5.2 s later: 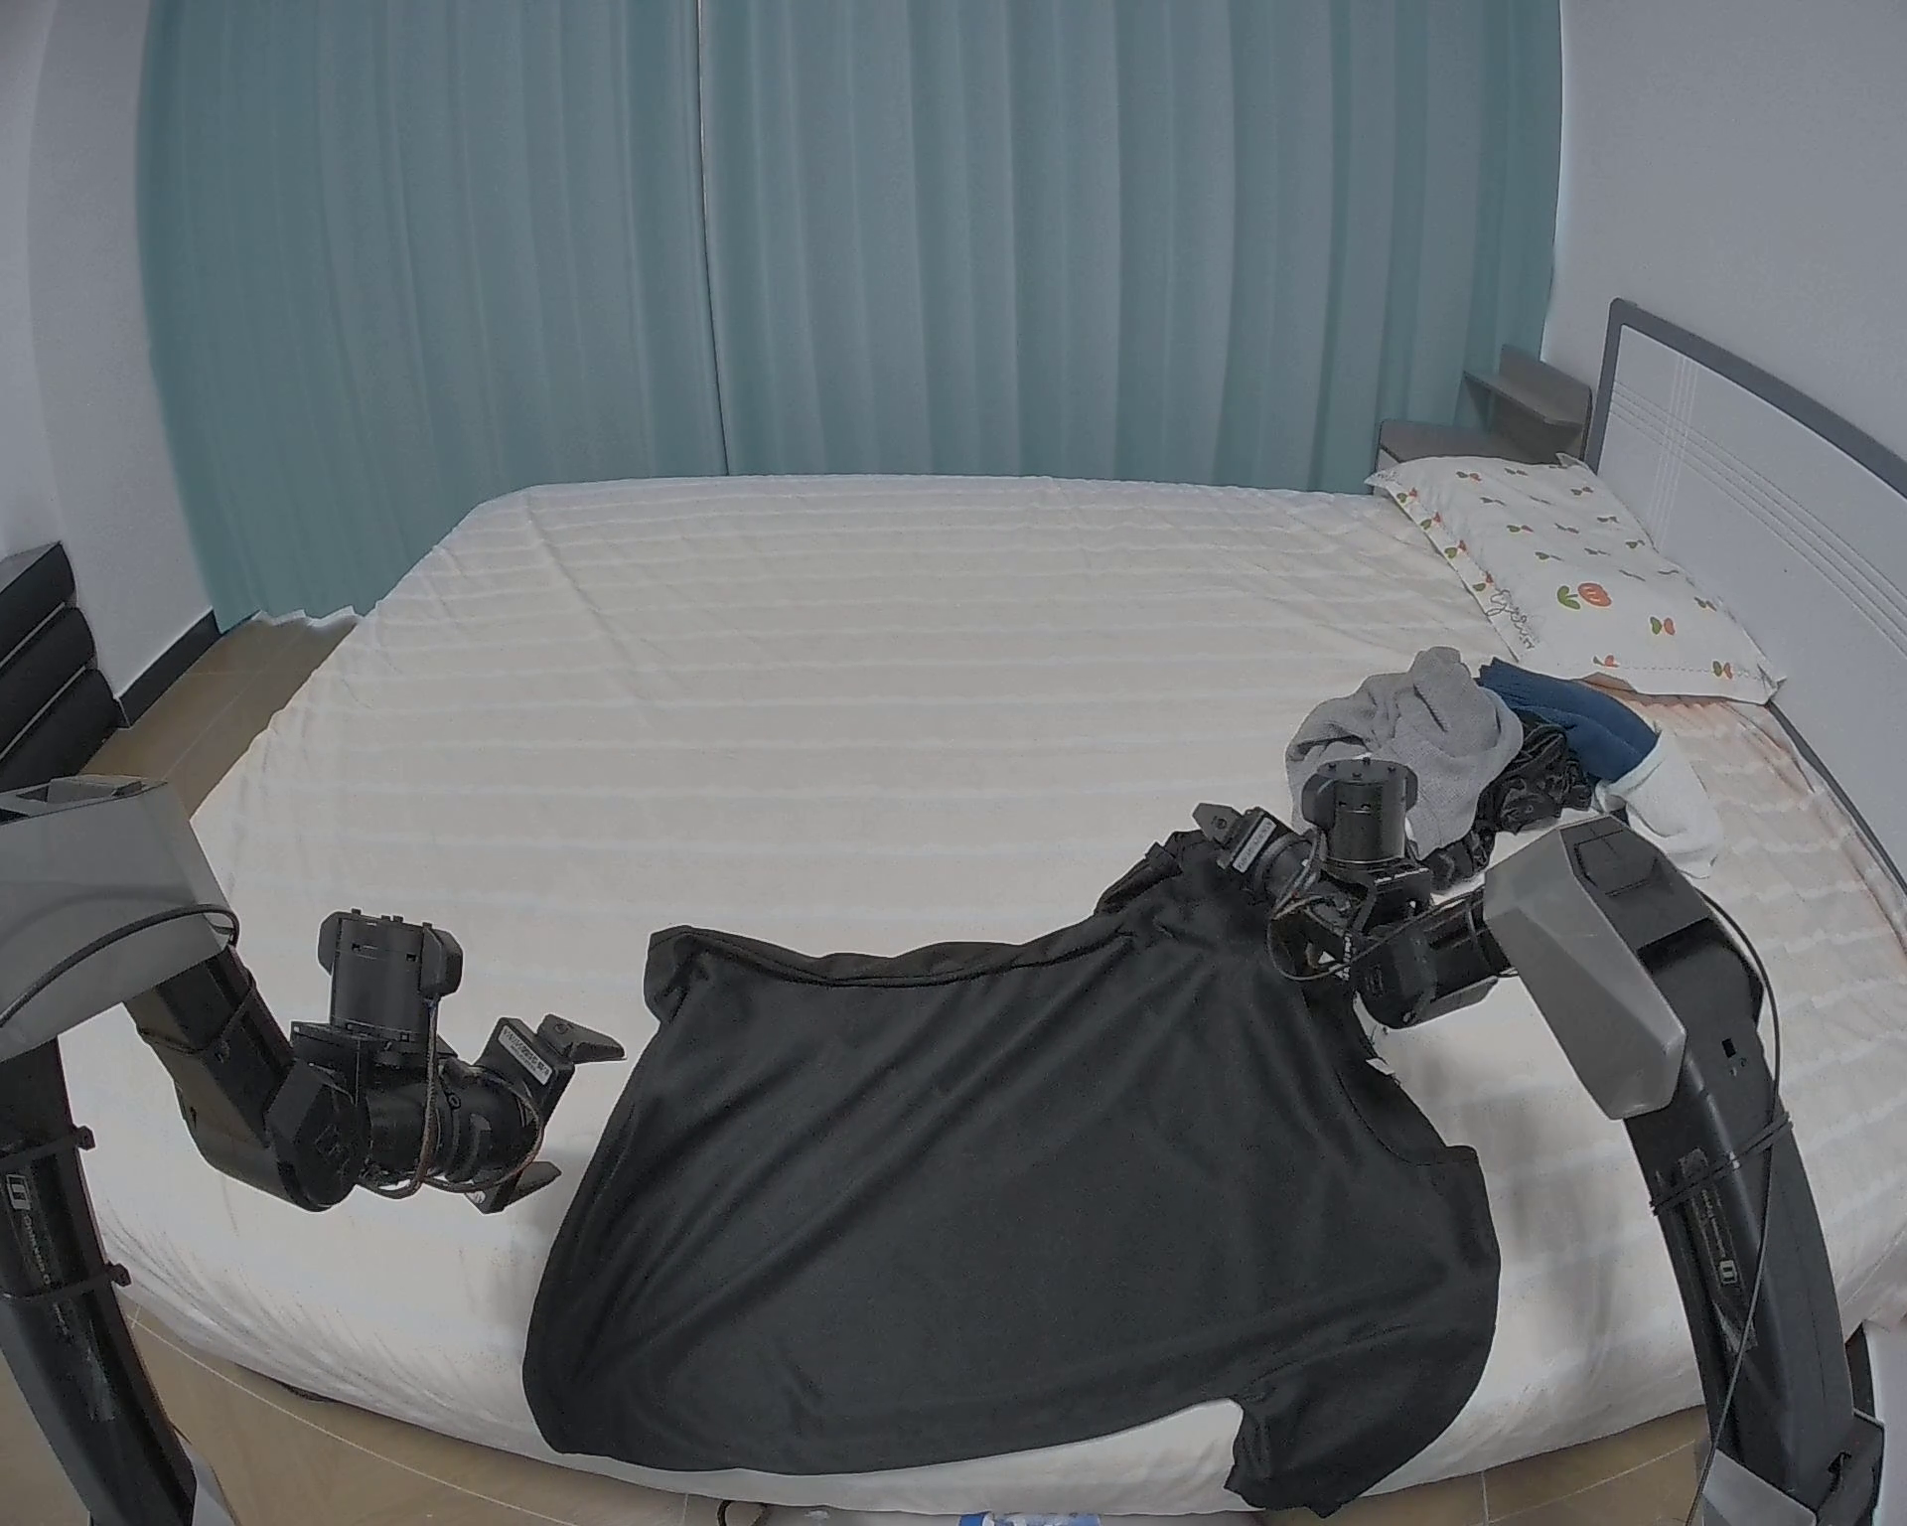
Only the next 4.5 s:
robot's left gripper: (557, 1164)/(619, 1050) (558, 1163)/(618, 1048) (558, 1162)/(618, 1047) (558, 1162)/(618, 1047) (558, 1161)/(618, 1046) (558, 1159)/(618, 1044) (567, 1058)/(624, 942) (623, 931)/(684, 830) (632, 975)/(700, 886) (667, 916)/(672, 910)
robot's right gripper: (1212, 799)/(1292, 859) (1282, 856)/(1351, 922) (1302, 896)/(1310, 903) (1329, 818)/(1333, 822) (1305, 809)/(1362, 869) (1353, 813)/(1415, 889) (1423, 898)/(1464, 1002) (1442, 904)/(1476, 1012) (1436, 929)/(1473, 1032) (1430, 932)/(1467, 1035)

